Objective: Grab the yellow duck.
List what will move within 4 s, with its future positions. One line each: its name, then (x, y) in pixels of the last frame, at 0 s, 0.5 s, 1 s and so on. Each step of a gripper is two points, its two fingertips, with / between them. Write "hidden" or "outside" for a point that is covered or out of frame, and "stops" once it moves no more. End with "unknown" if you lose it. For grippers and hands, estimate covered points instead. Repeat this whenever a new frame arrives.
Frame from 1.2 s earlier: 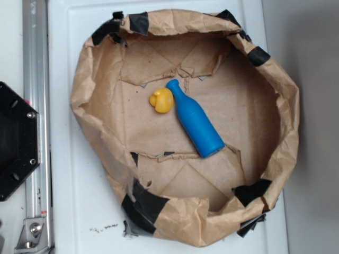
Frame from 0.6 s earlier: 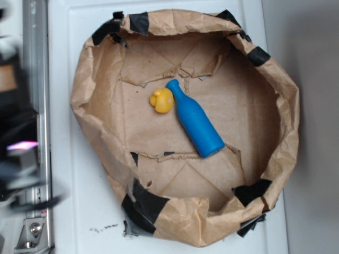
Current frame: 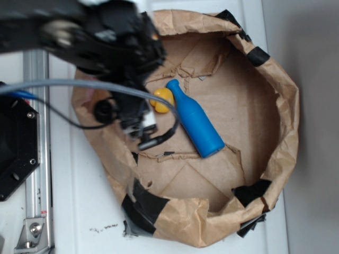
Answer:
yellow rubber duck: (162, 101) hidden hidden hidden (164, 101) hidden hidden hidden (141, 88)
blue plastic bottle: (197, 122) (197, 122) (197, 122) (197, 122) (200, 122) (208, 121) (209, 120) stops
black robot gripper: (126, 65)/(132, 110) (155, 69)/(163, 110) (159, 69)/(166, 108) (156, 68)/(163, 107) (159, 76)/(165, 115) (167, 97)/(167, 138) (155, 108)/(154, 132) (148, 101)/(148, 126) (144, 75)/(148, 103)

